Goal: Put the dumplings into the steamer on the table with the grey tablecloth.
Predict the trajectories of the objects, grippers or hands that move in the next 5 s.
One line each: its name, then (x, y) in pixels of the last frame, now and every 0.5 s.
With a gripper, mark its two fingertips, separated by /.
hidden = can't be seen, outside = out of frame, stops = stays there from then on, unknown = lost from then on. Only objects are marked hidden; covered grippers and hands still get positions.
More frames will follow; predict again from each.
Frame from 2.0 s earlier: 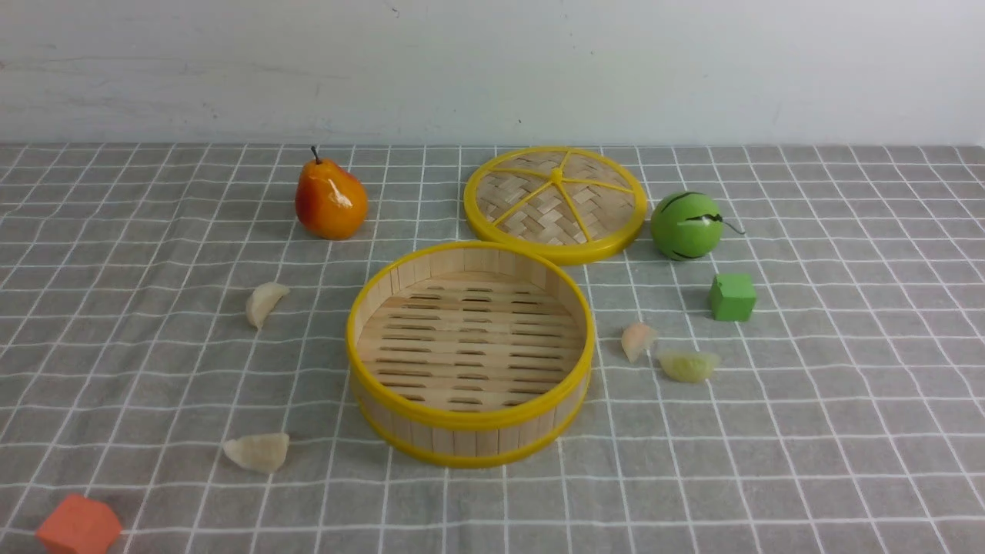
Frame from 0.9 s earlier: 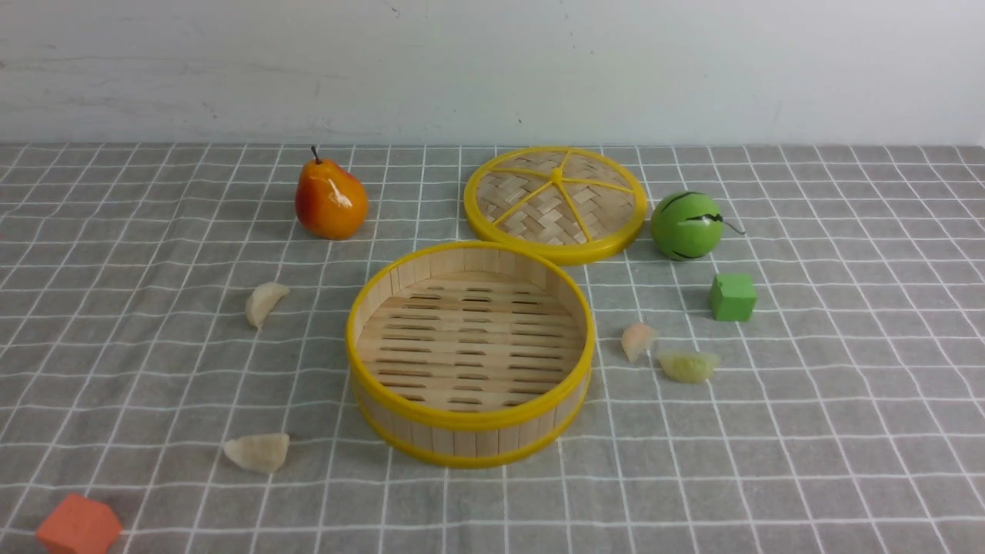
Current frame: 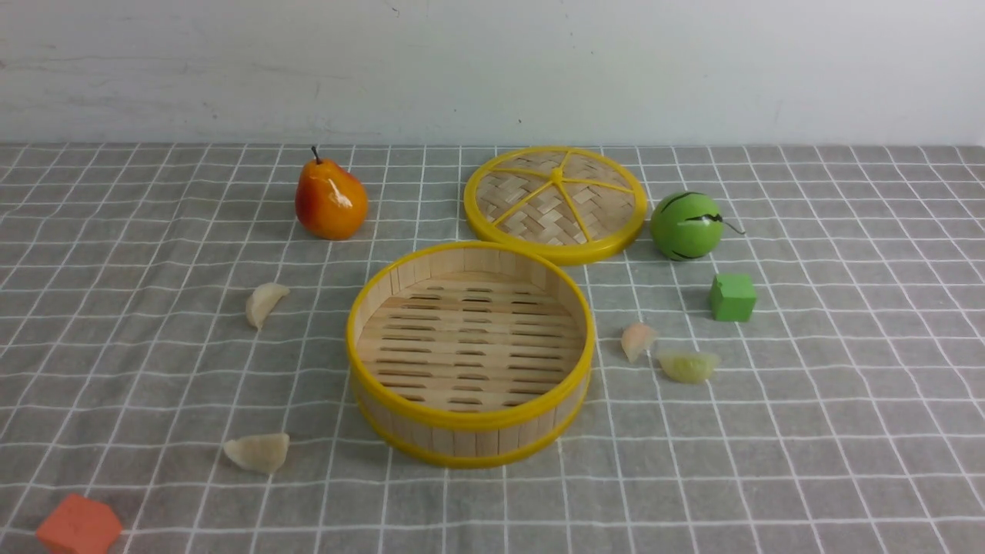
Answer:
white crescent dumpling: (265, 303) (265, 303) (265, 303) (294, 255) (340, 238) (430, 320) stops
white plump dumpling: (257, 451) (257, 451) (257, 451) (257, 451) (257, 451) (257, 451) (257, 451) hidden (323, 411) (479, 319) (509, 318)
robot's left gripper: outside (149, 272)/(149, 272) (260, 260)/(297, 261) (256, 296)/(281, 299) (372, 192)/(392, 191) (417, 305)/(456, 313) (301, 280)/(358, 300) (273, 427)/(295, 465) (276, 402)/(305, 414) (493, 272)/(522, 269) (481, 313)/(523, 308)
robot's right gripper: outside (940, 474)/(942, 474) (880, 454)/(883, 453) (879, 448)/(883, 447) (877, 442)/(882, 440) (852, 449)/(859, 449) (845, 454)/(853, 453) (825, 467)/(834, 466) stops

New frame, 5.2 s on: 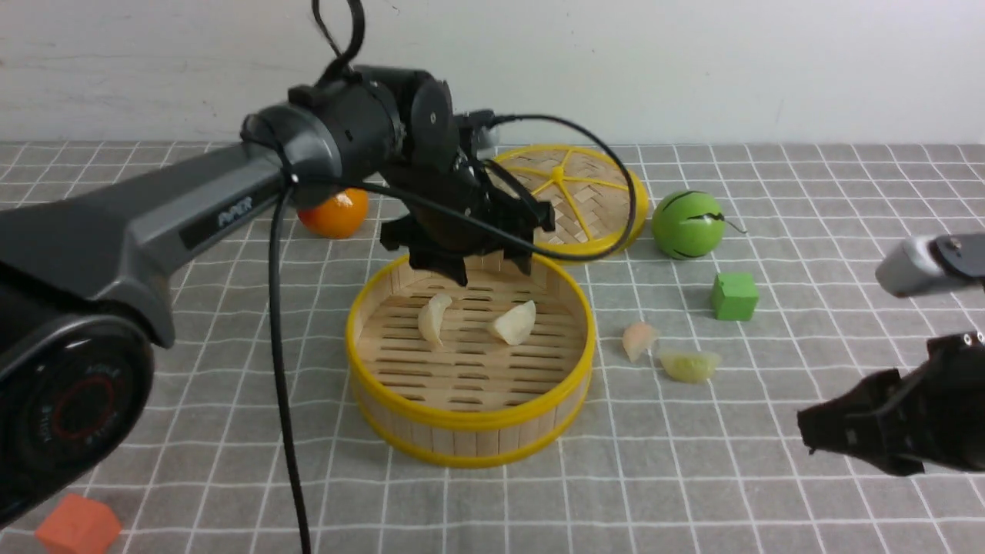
green dumpling: (688, 366) (688, 366) (679, 352) (642, 305) hidden (446, 380) stops
pink dumpling: (637, 340) (637, 340) (637, 340) (637, 340) (637, 340) (639, 341) (642, 342) hidden hidden (499, 383) (499, 383)
robot's left gripper: (470, 271)/(530, 265) (351, 90)/(375, 91) (103, 396)/(103, 396) outside outside outside outside stops
robot's right gripper: (803, 429)/(835, 421) (681, 322)/(717, 305) (686, 384)/(700, 373) (554, 302)/(571, 296) (425, 386)/(457, 373) (583, 245)/(637, 250) (625, 338)/(654, 339) (602, 300)/(614, 298) (496, 389)/(516, 381) (626, 173)/(644, 164) (773, 309)/(773, 309)

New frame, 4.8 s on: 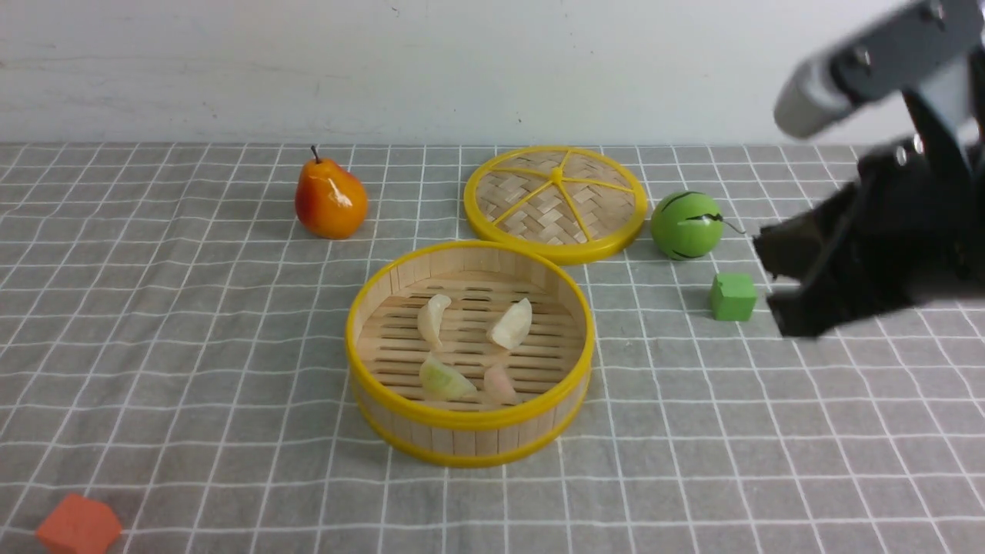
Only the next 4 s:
robot's right gripper: (764, 242)/(764, 242) (807, 407)/(808, 407) outside outside stops

